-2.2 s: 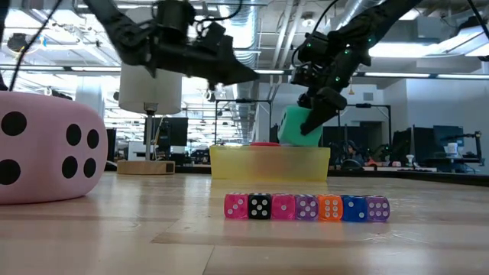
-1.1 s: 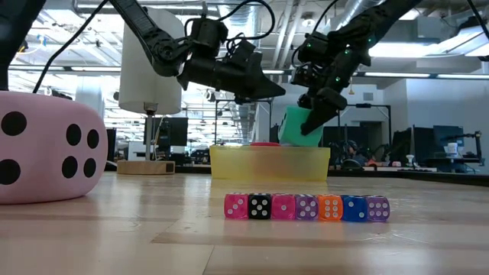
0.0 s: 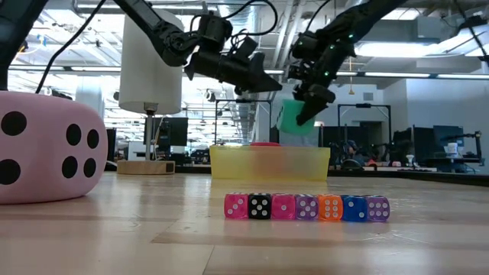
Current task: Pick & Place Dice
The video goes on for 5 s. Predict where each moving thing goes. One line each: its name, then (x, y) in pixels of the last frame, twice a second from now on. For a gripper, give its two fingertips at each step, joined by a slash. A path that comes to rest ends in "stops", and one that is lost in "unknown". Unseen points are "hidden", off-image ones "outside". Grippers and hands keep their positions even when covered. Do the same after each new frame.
green foam die: (296, 118) (289, 119) (285, 118) (281, 116) (275, 120) (274, 123) (274, 125) (274, 125) (276, 124) (282, 120) (280, 121)
robot's left gripper: (281, 86)/(281, 86) (278, 92)/(278, 92) (278, 92)/(278, 92) (276, 93)/(276, 93) (274, 98)/(274, 98) (273, 102)/(273, 102) (272, 106)/(272, 106) (272, 107)/(272, 107) (271, 109)/(271, 109) (268, 112)/(268, 112) (267, 115)/(267, 115)
robot's right gripper: (296, 125)/(289, 120) (289, 127)/(281, 125) (284, 121)/(276, 119) (281, 122)/(272, 118) (277, 124)/(268, 120) (272, 126)/(264, 122) (271, 125)/(263, 121) (271, 125)/(263, 121) (271, 124)/(263, 121) (275, 118)/(267, 116) (277, 114)/(268, 114)

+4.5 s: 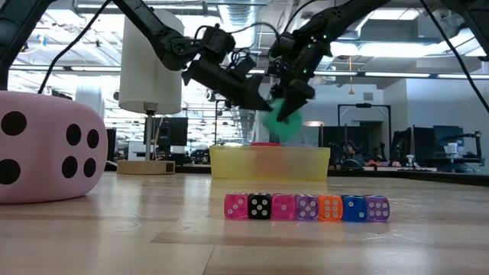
green foam die: (282, 120) (280, 121) (279, 121) (276, 122) (272, 123) stops
robot's left gripper: (268, 112)/(268, 112) (267, 115)/(267, 115) (270, 104)/(270, 104) (273, 101)/(273, 101) (271, 104)/(271, 104) (270, 104)/(270, 104) (268, 104)/(268, 104) (267, 108)/(267, 108) (269, 112)/(269, 112) stops
robot's right gripper: (275, 118)/(267, 116) (277, 114)/(268, 114) (276, 115)/(265, 118) (267, 111)/(258, 112) (269, 115)/(261, 115) (268, 115)/(261, 115) (267, 115)/(260, 114) (268, 115)/(260, 115) (268, 115)/(260, 115) (267, 106)/(259, 107) (284, 110)/(277, 112)

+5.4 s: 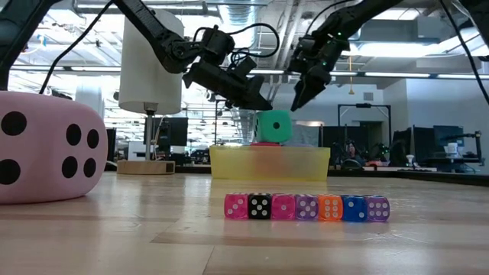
robot's left gripper: (270, 110)/(270, 110) (271, 107)/(271, 107) (273, 100)/(273, 100) (271, 87)/(271, 87) (264, 83)/(264, 83) (255, 79)/(255, 79) (246, 73)/(246, 72) (247, 72)/(247, 72) (247, 70)/(248, 70) (251, 58)/(251, 58) (249, 64)/(249, 64)
robot's right gripper: (297, 107)/(291, 110) (299, 105)/(293, 110) (297, 104)/(293, 110) (295, 92)/(291, 107) (286, 92)/(286, 106) (285, 83)/(287, 92) (284, 87)/(287, 93) (277, 87)/(281, 90) (285, 93)/(285, 93) (285, 81)/(285, 81) (290, 57)/(290, 57)

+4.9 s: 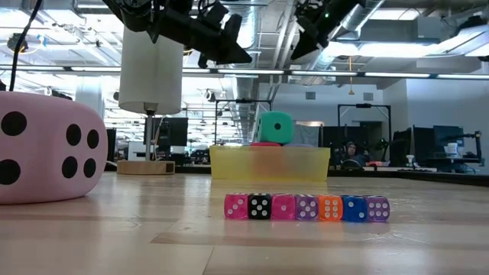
robot's left gripper: (250, 60)/(250, 60) (245, 73)/(245, 73) (230, 92)/(231, 92) (231, 91)/(231, 91) (241, 103)/(241, 103) (240, 104)/(240, 104) (241, 99)/(241, 99) (241, 106)/(241, 106) (247, 112)/(247, 112) (251, 120)/(251, 120) (254, 122)/(254, 122)
robot's right gripper: (291, 58)/(291, 58) (291, 72)/(291, 72) (308, 83)/(308, 83) (314, 100)/(314, 100) (317, 107)/(317, 107) (319, 93)/(319, 93) (325, 104)/(325, 104) (316, 102)/(316, 102) (302, 116)/(302, 116) (296, 124)/(296, 124) (293, 123)/(293, 123)

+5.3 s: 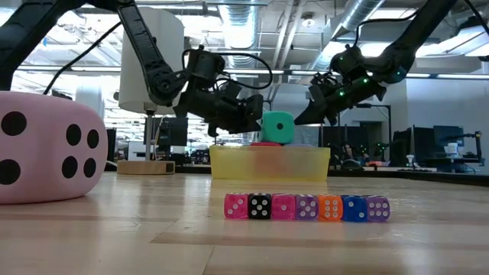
green foam die: (277, 128) (275, 127) (274, 127) (273, 126) (272, 125) (270, 123) (269, 121) (269, 122) (269, 123) (268, 126) (265, 126)
robot's right gripper: (292, 123)/(292, 123) (288, 121)/(288, 121) (286, 121)/(286, 121) (283, 118)/(283, 118) (283, 116)/(283, 116) (280, 113)/(280, 113) (277, 108)/(277, 108) (278, 111)/(278, 111) (280, 116)/(280, 116) (280, 124)/(280, 124) (277, 121)/(277, 121)

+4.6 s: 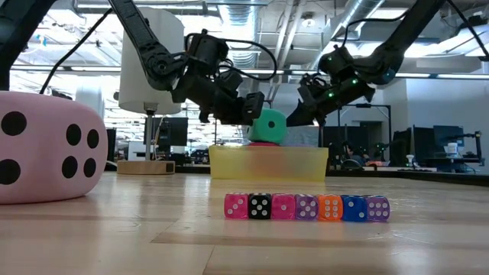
robot's left gripper: (255, 120)/(255, 120) (252, 123)/(252, 123) (248, 123)/(248, 123) (249, 123)/(249, 123) (248, 122)/(248, 122) (248, 122)/(248, 122) (247, 122)/(247, 122) (247, 123)/(247, 123) (246, 126)/(246, 126) stops
robot's right gripper: (278, 125)/(278, 125) (277, 122)/(277, 122) (273, 118)/(273, 118) (274, 117)/(274, 117) (274, 117)/(274, 117) (274, 115)/(274, 115) (274, 117)/(274, 117) stops

